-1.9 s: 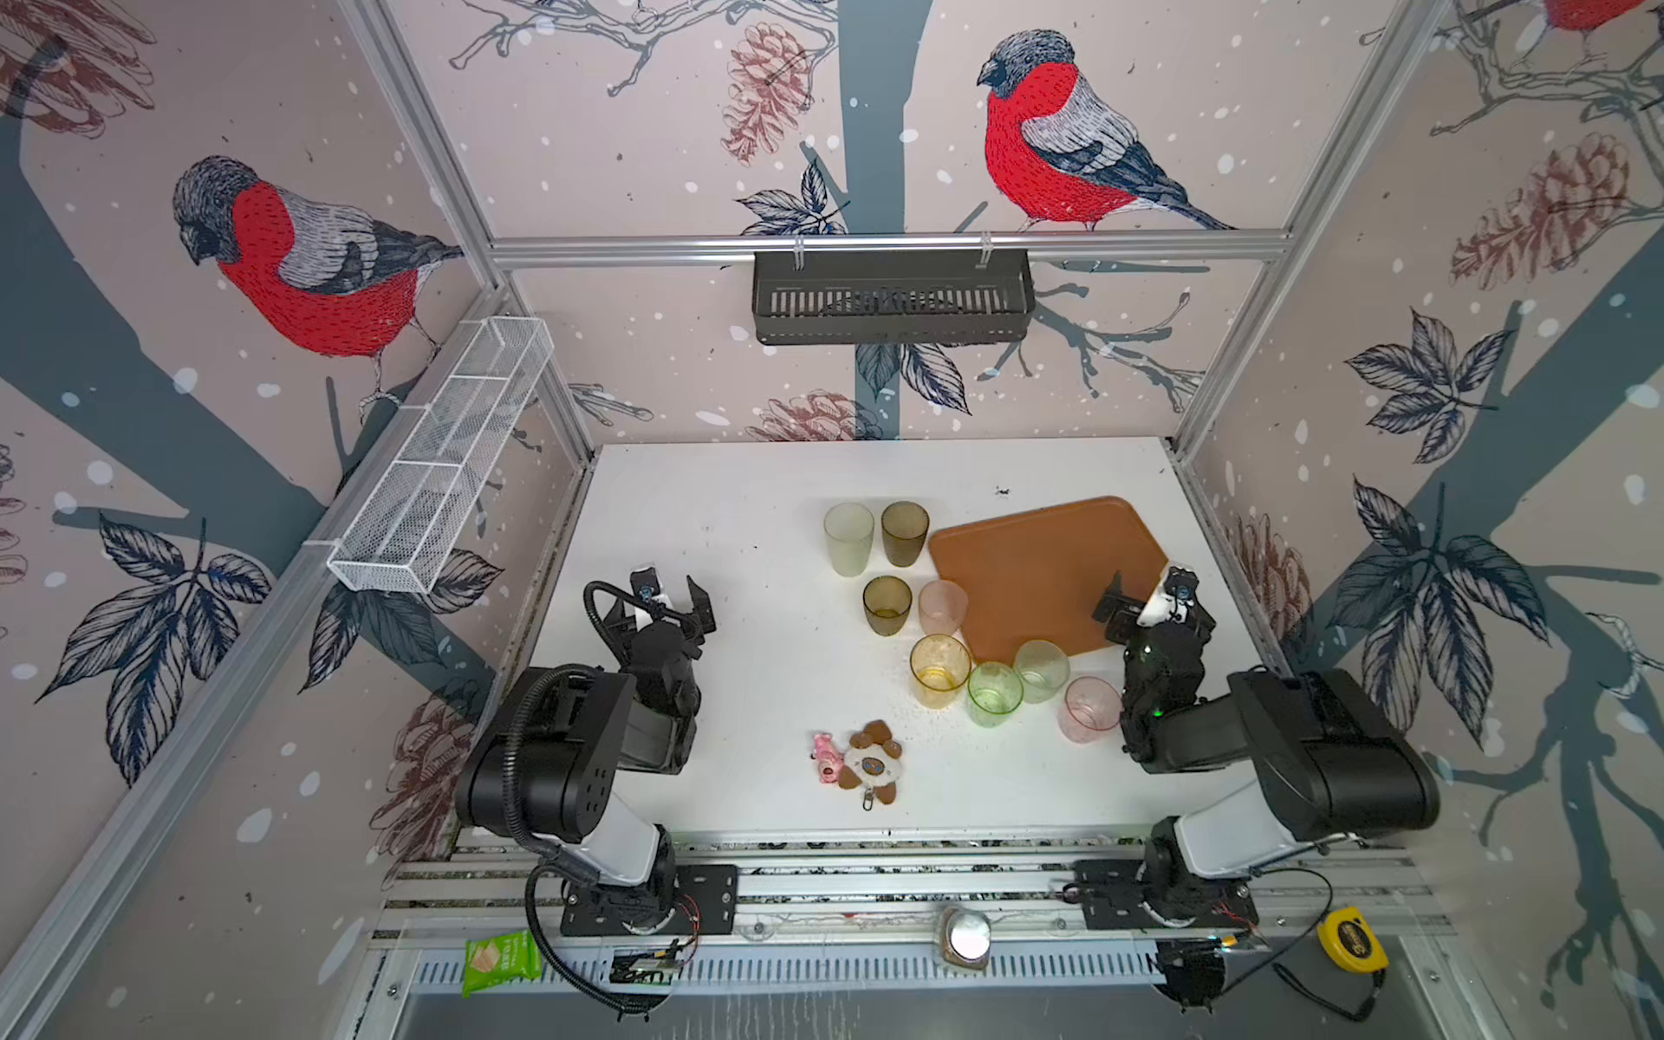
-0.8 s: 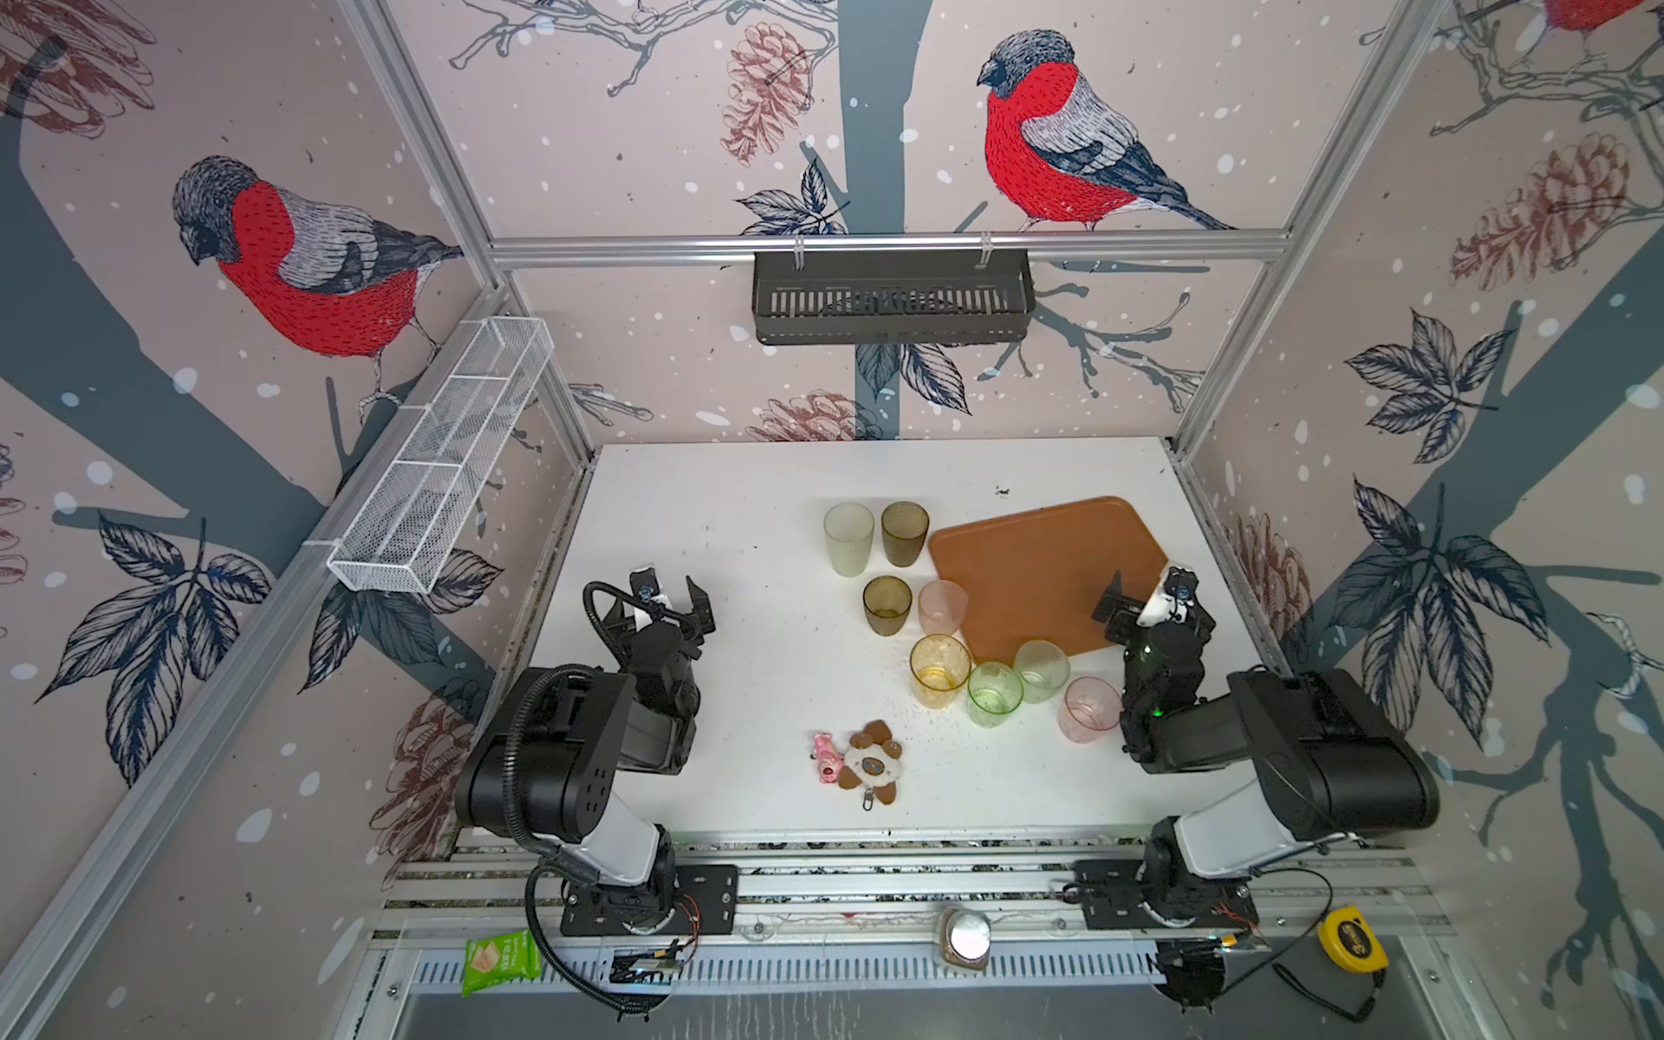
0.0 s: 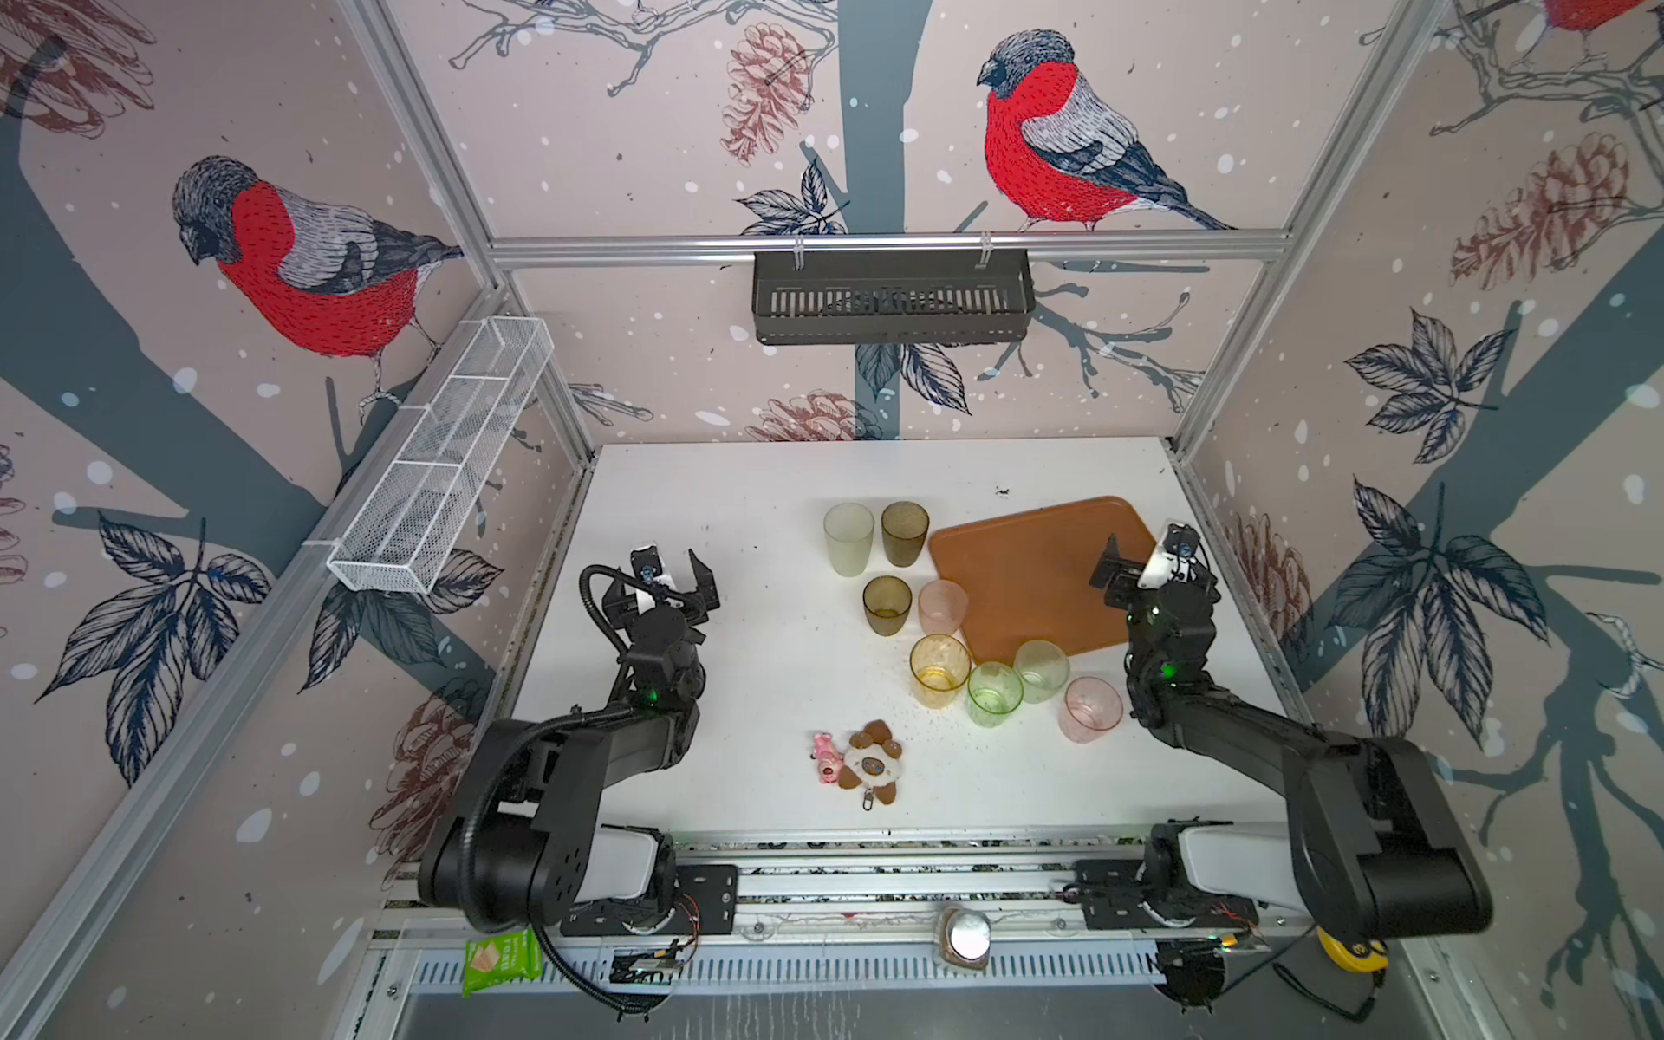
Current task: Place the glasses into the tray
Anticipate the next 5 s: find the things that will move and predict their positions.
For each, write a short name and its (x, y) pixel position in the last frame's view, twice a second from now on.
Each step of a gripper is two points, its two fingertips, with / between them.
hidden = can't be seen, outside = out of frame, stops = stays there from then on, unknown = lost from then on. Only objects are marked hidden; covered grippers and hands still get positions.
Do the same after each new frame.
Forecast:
robot's left gripper: (622, 571)/(688, 554) (674, 537)/(740, 528) (734, 556)/(793, 545) (808, 568)/(870, 563) (845, 606)/(910, 598) (846, 610)/(910, 614) (846, 602)/(907, 610) (856, 594)/(916, 602) (849, 594)/(907, 601) (839, 596)/(895, 600) (828, 597)/(884, 598)
robot's right gripper: (1114, 538)/(1184, 554) (1138, 515)/(1210, 541) (1108, 549)/(1177, 573) (1085, 573)/(1152, 591) (1066, 590)/(1129, 602) (1071, 633)/(1131, 651) (1086, 656)/(1141, 678) (1098, 665)/(1144, 690) (1099, 685)/(1138, 709) (1102, 694)/(1127, 709) (1109, 696)/(1126, 706)

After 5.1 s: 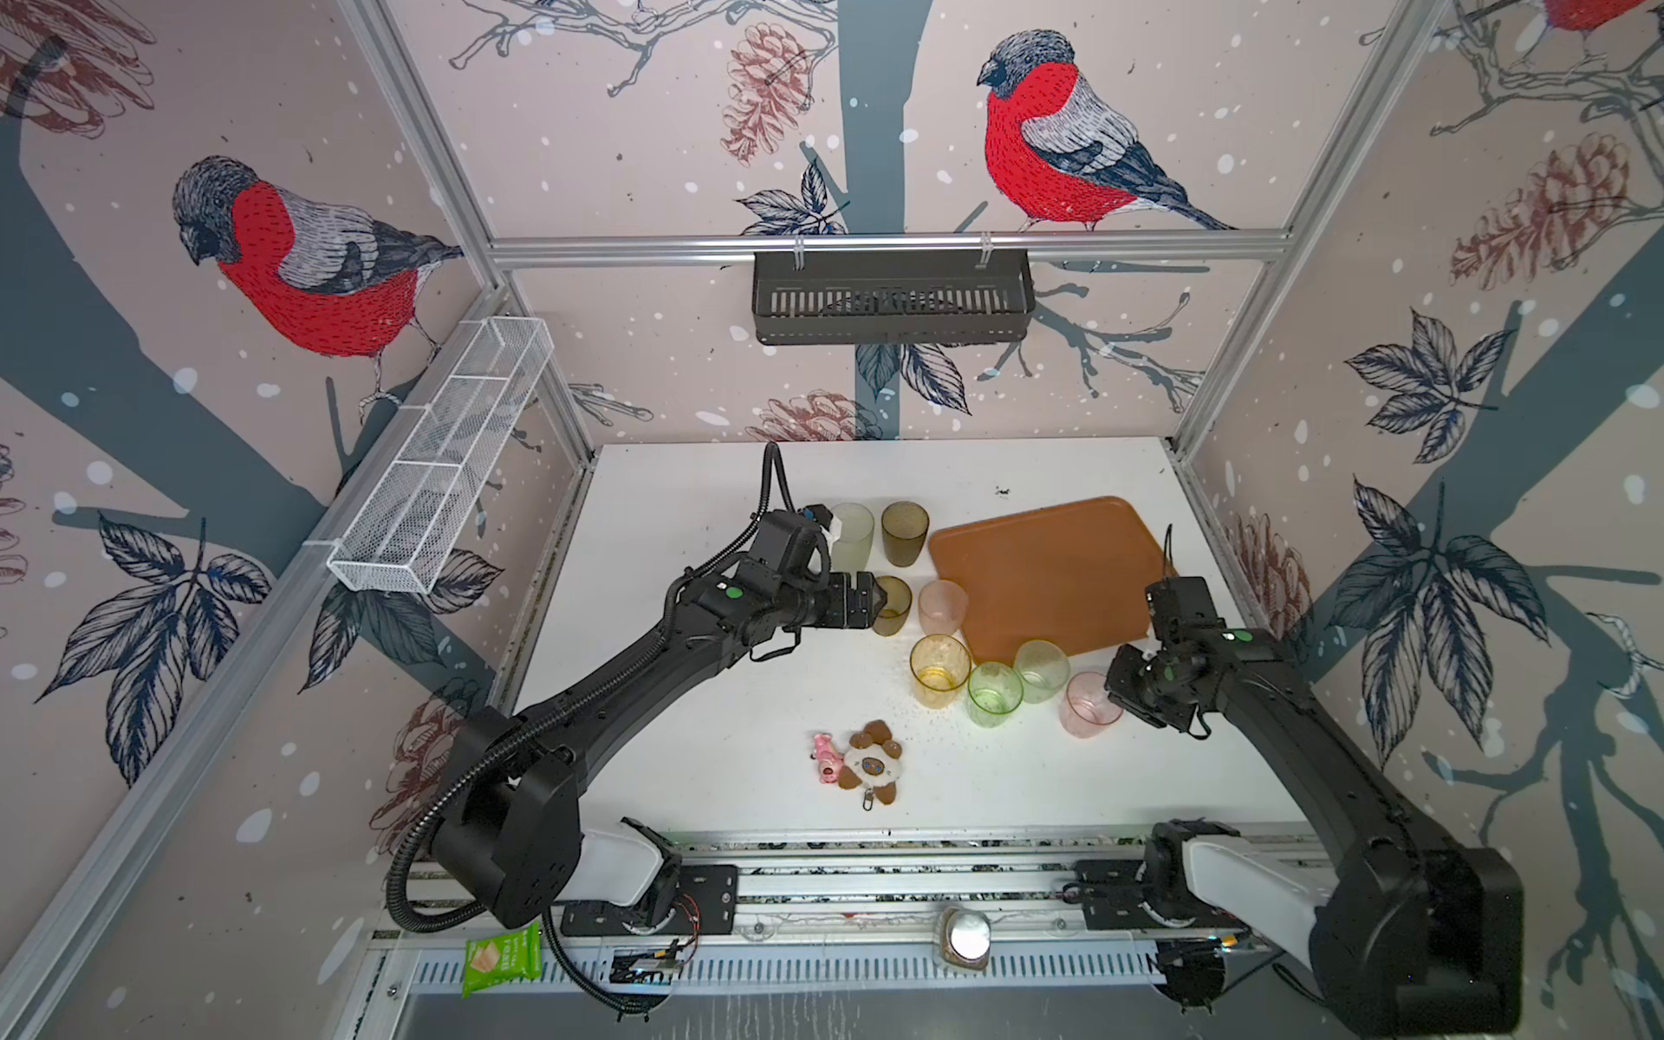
pink glass: (1089, 705) (1092, 702) (1093, 701) (1097, 695) (1102, 683) (1108, 671) (1110, 633) (1104, 595) (1062, 554) (1020, 525) (996, 521)
robot's left gripper: (830, 597)/(885, 599) (834, 599)/(889, 599) (835, 597)/(889, 598) (829, 583)/(883, 584) (828, 582)/(882, 583) (829, 581)/(883, 582) (829, 578)/(883, 580) (831, 571)/(885, 573) (831, 571)/(886, 572) (829, 566)/(886, 566) (835, 559)/(893, 560)
robot's right gripper: (1110, 695)/(1127, 705) (1114, 696)/(1128, 704) (1117, 695)/(1129, 702) (1120, 695)/(1129, 700) (1125, 696)/(1129, 698) (1139, 681)/(1142, 682) (1155, 644)/(1158, 645) (1137, 600)/(1140, 601) (1087, 552)/(1089, 552) (1043, 511)/(1045, 511) (1010, 496)/(1012, 496)

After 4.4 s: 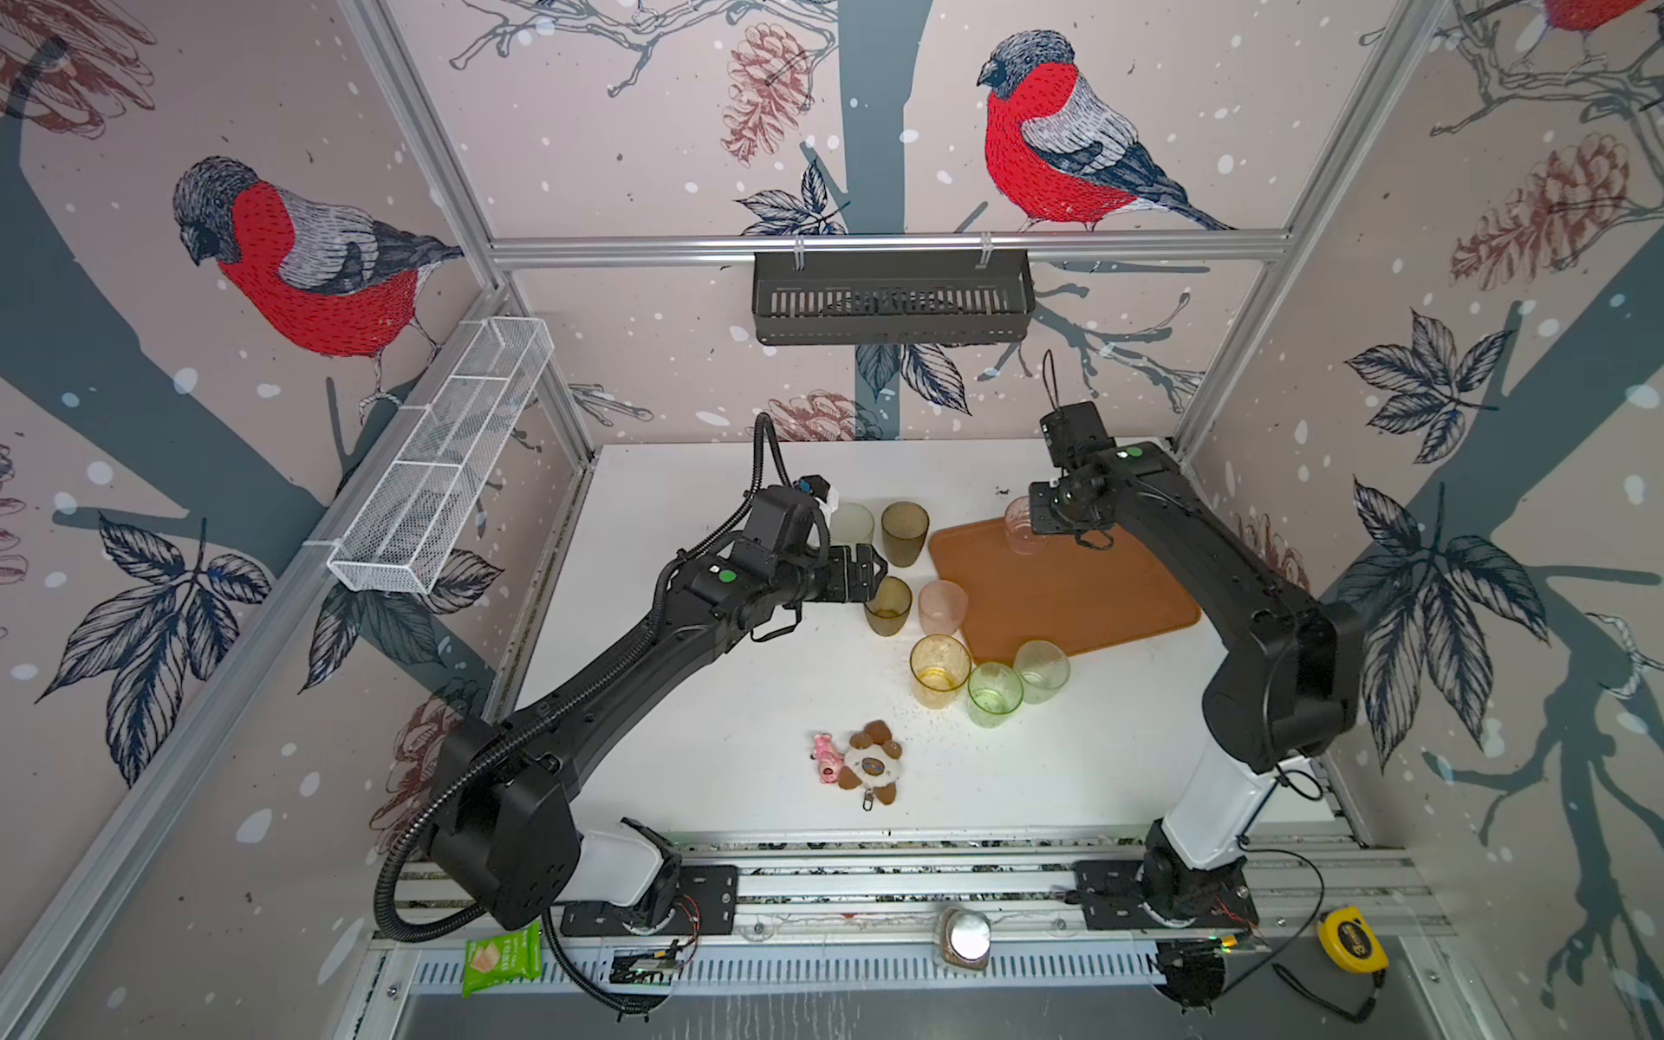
pink glass: (1024, 525) (1001, 522) (977, 519) (963, 525) stops
robot's left gripper: (829, 566)/(885, 567) (831, 561)/(890, 562) (853, 552)/(910, 558) (859, 548)/(916, 555) (862, 550)/(919, 558) (863, 549)/(921, 557) (862, 547)/(921, 556) (862, 553)/(920, 562) (865, 558)/(923, 568) (869, 562)/(926, 573) (864, 573)/(921, 583)
robot's right gripper: (1052, 518)/(1055, 518) (1014, 497)/(1016, 496) (991, 502)/(993, 501) (983, 517)/(985, 517) (980, 524)/(982, 524) (979, 524)/(983, 524) (971, 512)/(992, 510) (974, 492)/(1006, 491) (981, 531)/(1012, 529) (972, 576)/(998, 573) (958, 586)/(982, 585)

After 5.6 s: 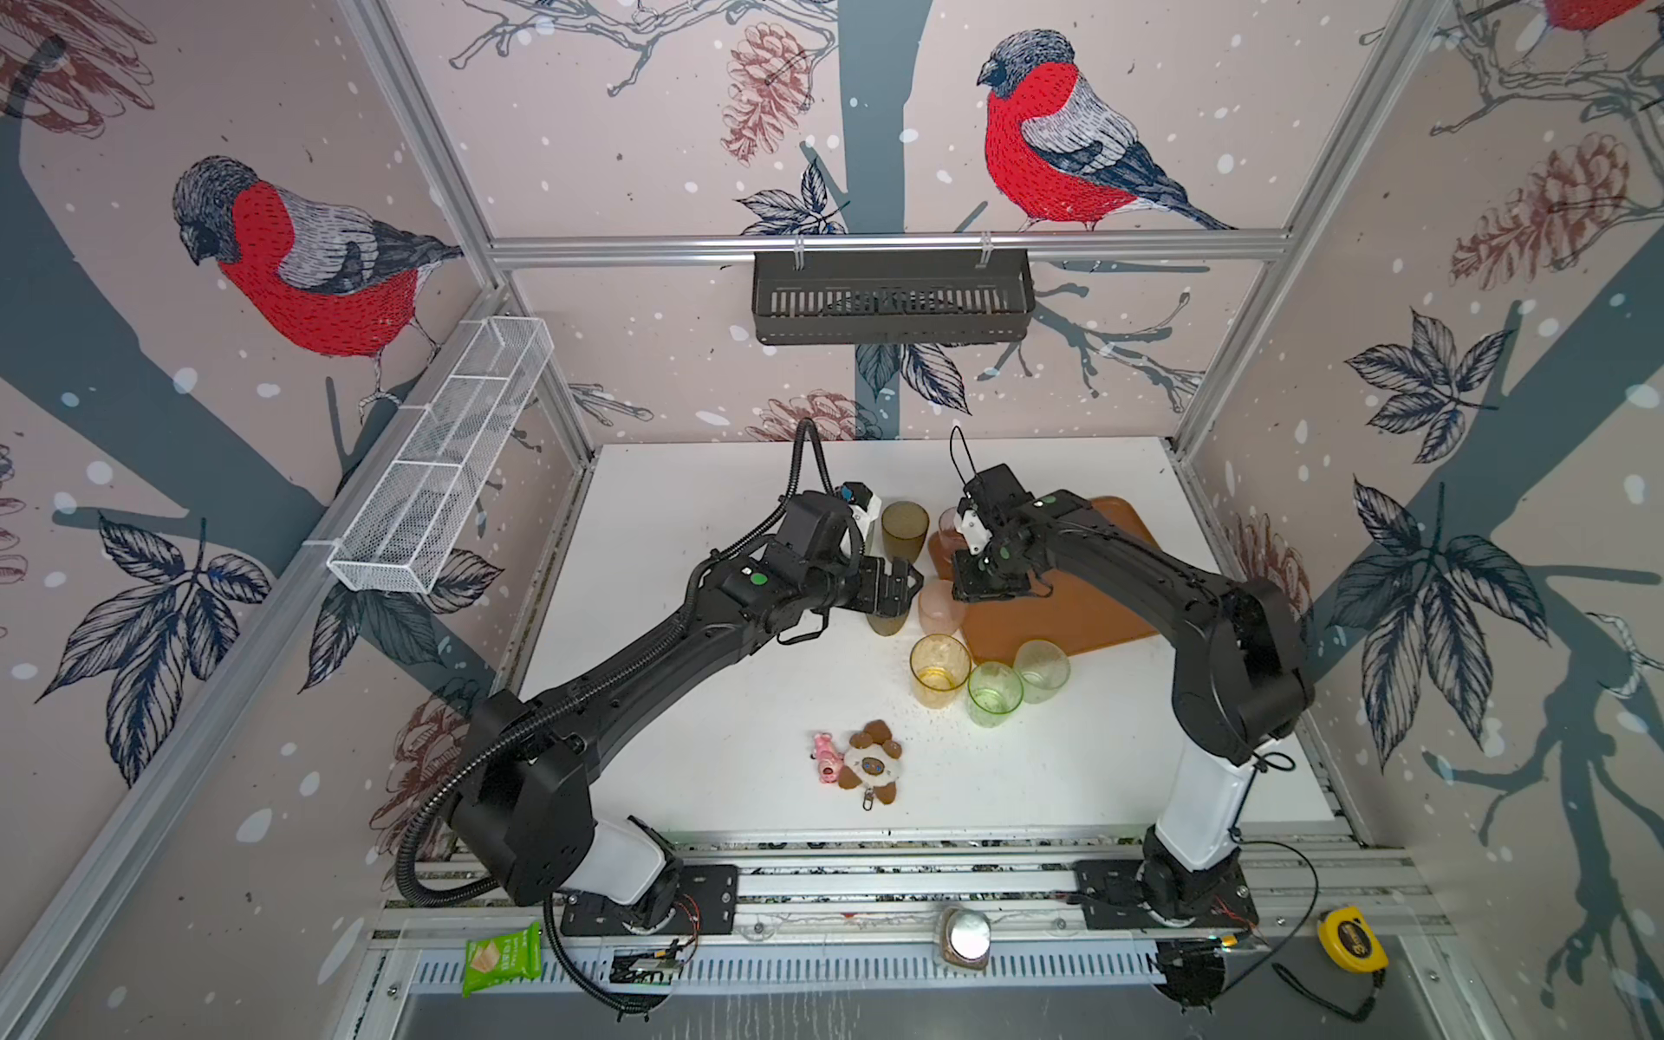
frosted peach glass: (941, 608) (941, 608) (941, 608) (941, 608) (941, 608) (941, 608) (941, 603) (945, 595) (955, 586) (971, 583) (984, 585)
robot's right gripper: (953, 596)/(973, 594) (954, 601)/(968, 600) (956, 602)/(967, 601) (957, 602)/(967, 601) (959, 603)/(966, 602) (961, 603)/(967, 602) (963, 598)/(967, 598) (968, 591)/(972, 591) (980, 581)/(984, 581) (996, 576)/(1000, 576) (1009, 582)/(1012, 581)

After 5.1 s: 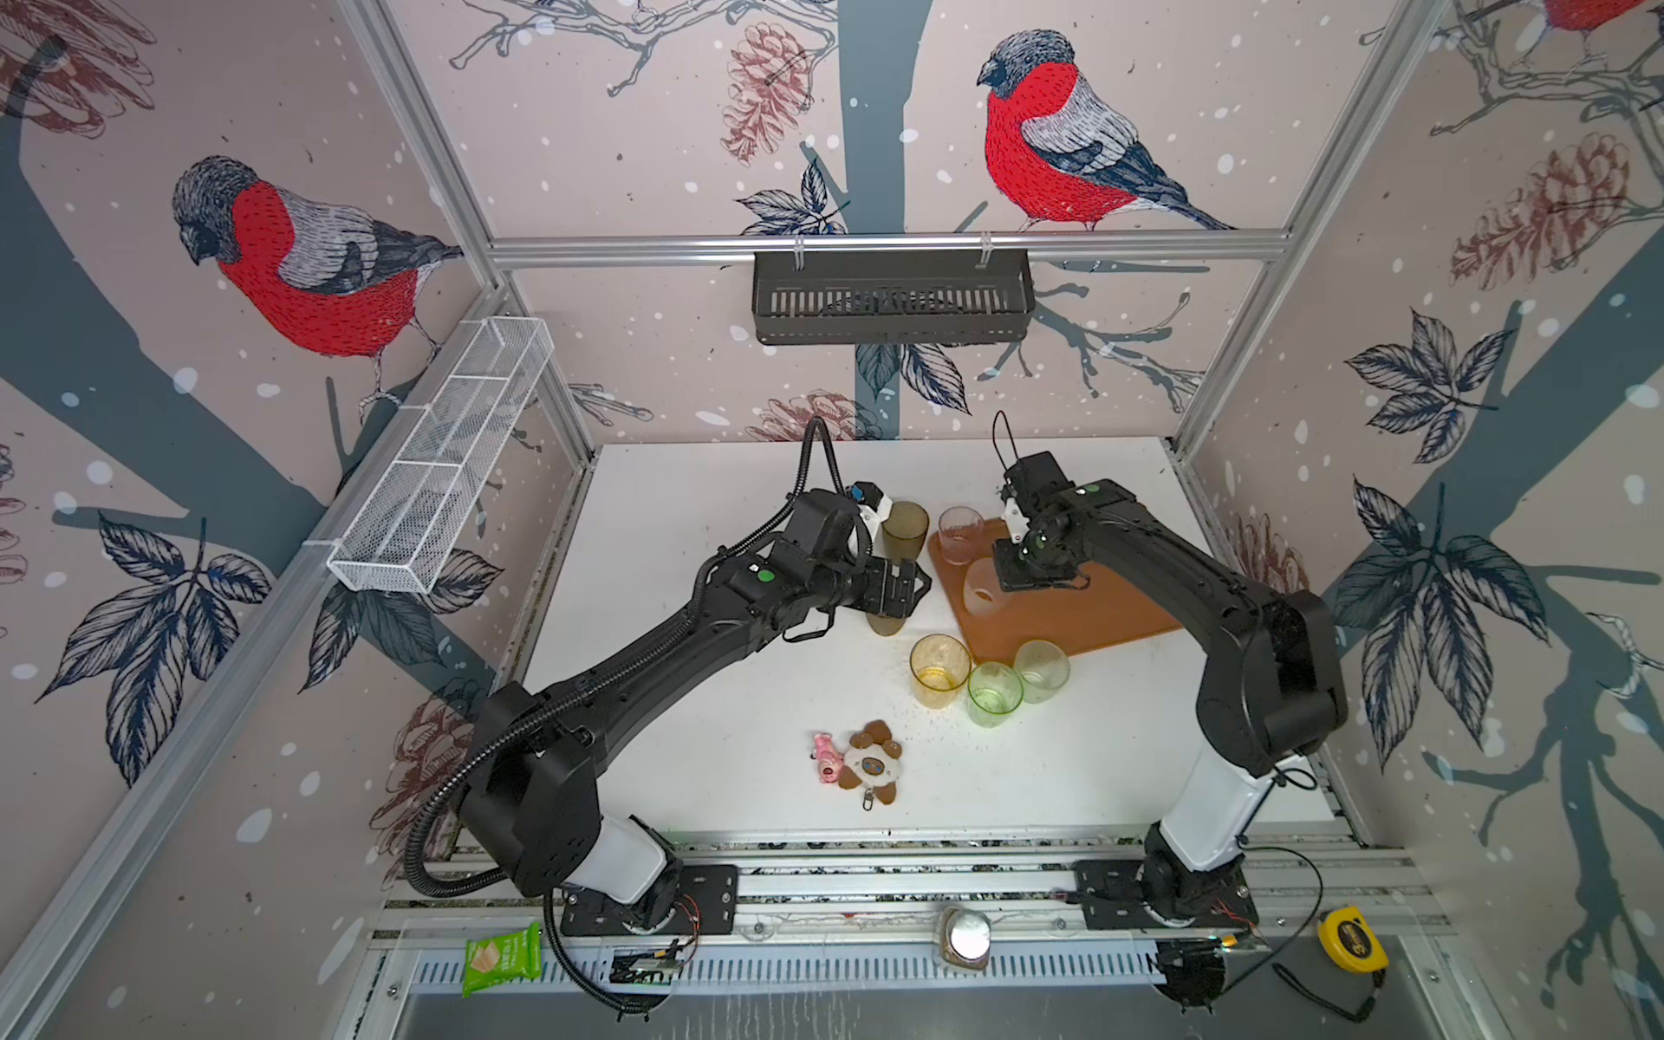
robot's left gripper: (872, 571)/(929, 584) (872, 571)/(929, 584) (873, 573)/(930, 587) (874, 573)/(930, 588) (873, 573)/(930, 588) (873, 572)/(930, 588) (874, 571)/(931, 588) (876, 567)/(933, 584) (877, 568)/(934, 585) (890, 577)/(946, 596) (921, 590)/(977, 617)
robot's right gripper: (1009, 582)/(1012, 582) (1009, 589)/(1013, 588) (1005, 592)/(1009, 592) (1005, 598)/(1009, 598) (1005, 600)/(1008, 599) (1005, 600)/(1009, 600) (1004, 599)/(1009, 598) (999, 595)/(1011, 594) (996, 584)/(1018, 582) (999, 570)/(1034, 567) (1016, 583)/(1061, 582)

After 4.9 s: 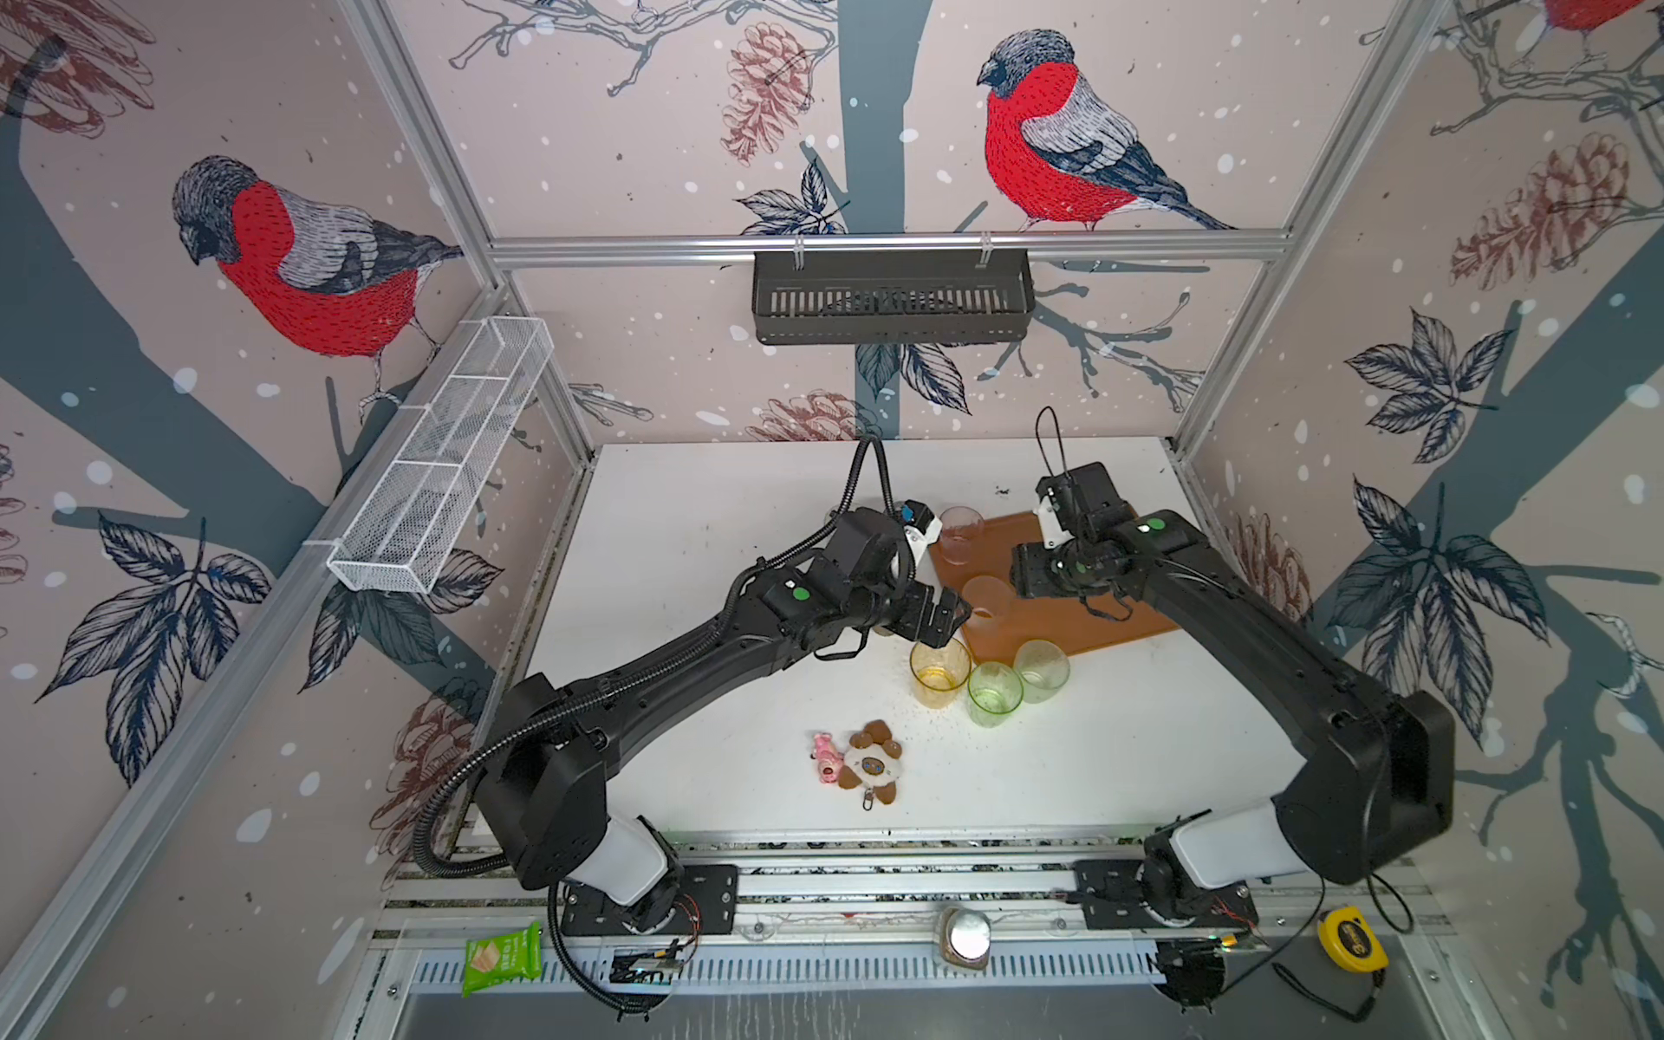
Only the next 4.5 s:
robot's left gripper: (913, 587)/(970, 613) (935, 598)/(991, 630) (950, 607)/(1004, 645) (961, 607)/(1014, 653) (982, 628)/(1027, 688) stops
robot's right gripper: (1012, 578)/(1055, 576) (1035, 609)/(1082, 612) (1058, 646)/(1103, 655) (1056, 659)/(1099, 668) (1052, 661)/(1088, 669) (1055, 665)/(1081, 670) stops

